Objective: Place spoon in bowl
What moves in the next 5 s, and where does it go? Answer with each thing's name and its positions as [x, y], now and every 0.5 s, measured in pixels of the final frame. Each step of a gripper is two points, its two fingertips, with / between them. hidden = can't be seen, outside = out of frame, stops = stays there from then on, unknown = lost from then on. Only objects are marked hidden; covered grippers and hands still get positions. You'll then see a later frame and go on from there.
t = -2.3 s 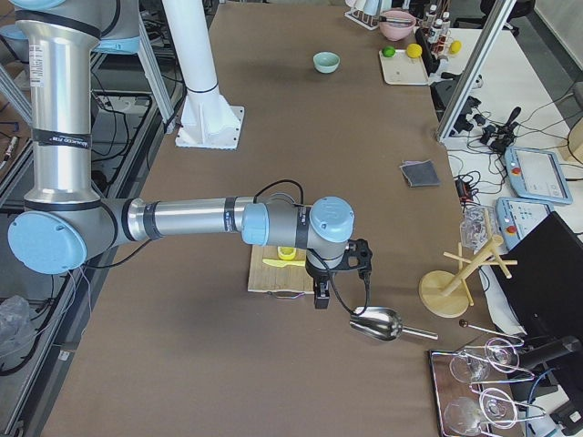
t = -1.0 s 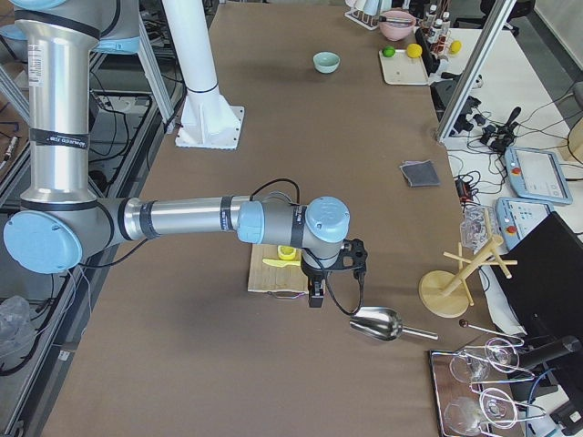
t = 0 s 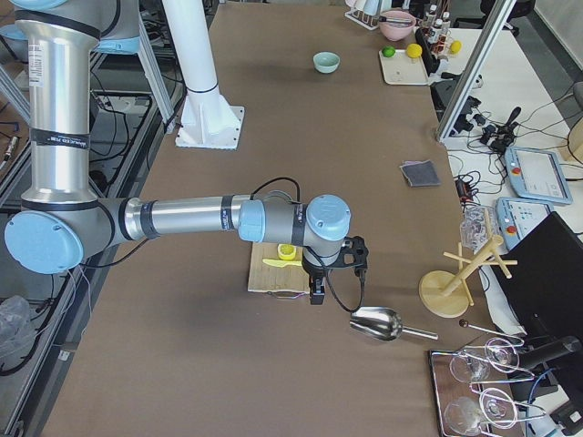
robot's left gripper: outside outside outside outside outside [334, 7]/[331, 13] [336, 26]/[332, 30] [333, 43]/[329, 48] [332, 52]/[328, 58] [330, 55]/[326, 60] [327, 60]/[324, 63]
robot's right gripper: [312, 265]/[314, 298] [312, 265]/[314, 297] [312, 265]/[314, 297] [312, 263]/[314, 295] [314, 260]/[316, 292] [319, 251]/[323, 282] [319, 240]/[324, 270] [320, 234]/[327, 264] [321, 222]/[327, 251] [319, 209]/[323, 237] [317, 204]/[320, 231]

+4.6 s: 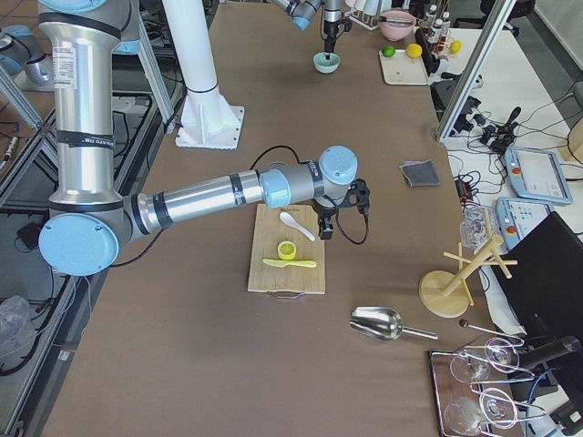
pale green bowl: [326, 62] [326, 63] [334, 65] [340, 72] [338, 92] [334, 109] [327, 119] [322, 125] stops
robot's left gripper: [329, 56]/[325, 61] [326, 61]/[324, 63] [326, 63]/[326, 63] [343, 68]/[343, 69] [342, 88]/[342, 88] [327, 110]/[327, 110] [319, 118]/[319, 119] [320, 110]/[319, 116] [327, 99]/[327, 105] stops
robot's right gripper: [318, 206]/[322, 234] [316, 204]/[320, 231] [316, 203]/[318, 230] [317, 203]/[317, 229] [318, 203]/[314, 227] [320, 203]/[314, 225] [320, 201]/[312, 223] [318, 202]/[310, 224] [315, 207]/[306, 226] [312, 211]/[304, 227] [316, 220]/[309, 235]

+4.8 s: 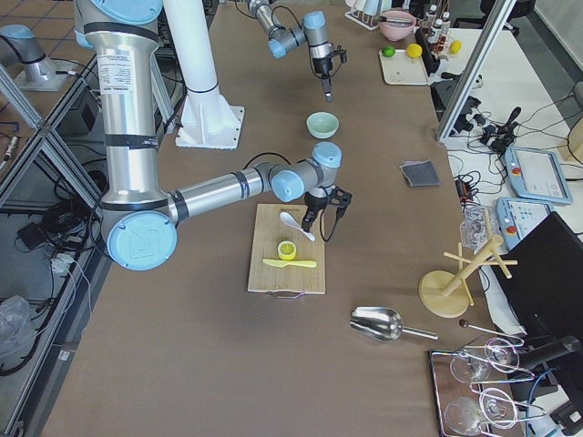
white spoon: [296, 225] [296, 225] [296, 225] [296, 223] [294, 218] [292, 212] [299, 191] [311, 158] [320, 140] [326, 129] [333, 118]
robot's left gripper: [328, 96]/[328, 103] [328, 96]/[328, 103] [327, 96]/[328, 103] [327, 96]/[327, 102] [327, 95]/[327, 102] [327, 95]/[327, 102] [329, 88]/[327, 95] [338, 64]/[335, 73] [345, 44]/[342, 54] [342, 36]/[338, 46] [335, 27]/[334, 37]
robot's right gripper: [313, 217]/[306, 231] [316, 219]/[309, 234] [310, 223]/[301, 238] [304, 224]/[296, 239] [302, 229]/[298, 237] [300, 226]/[299, 227] [302, 199]/[301, 200] [319, 162]/[318, 163] [329, 136]/[328, 138] [333, 120]/[333, 122] [340, 114]/[340, 115]

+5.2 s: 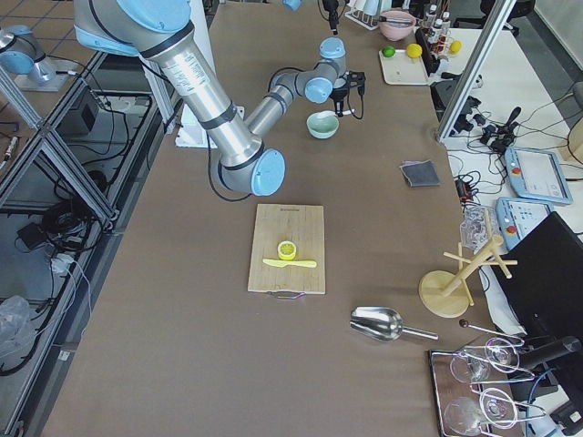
white spoon: [335, 114] [332, 117] [329, 120] [326, 123] stops
robot's left gripper: [334, 26]/[333, 36] [334, 25]/[333, 35] [334, 25]/[333, 35] [334, 25]/[333, 35] [334, 24]/[333, 35] [334, 17]/[330, 26] outside/[331, 10] outside/[330, 4] stops
robot's right gripper: [340, 115]/[340, 116] [338, 117]/[338, 118] [333, 120]/[333, 122] [333, 117]/[333, 120] [341, 102]/[341, 117] [351, 111]/[353, 129] [359, 153]/[365, 173] [347, 212]/[354, 237] [334, 268]/[339, 297] [335, 276]/[337, 308] [335, 272]/[336, 305]

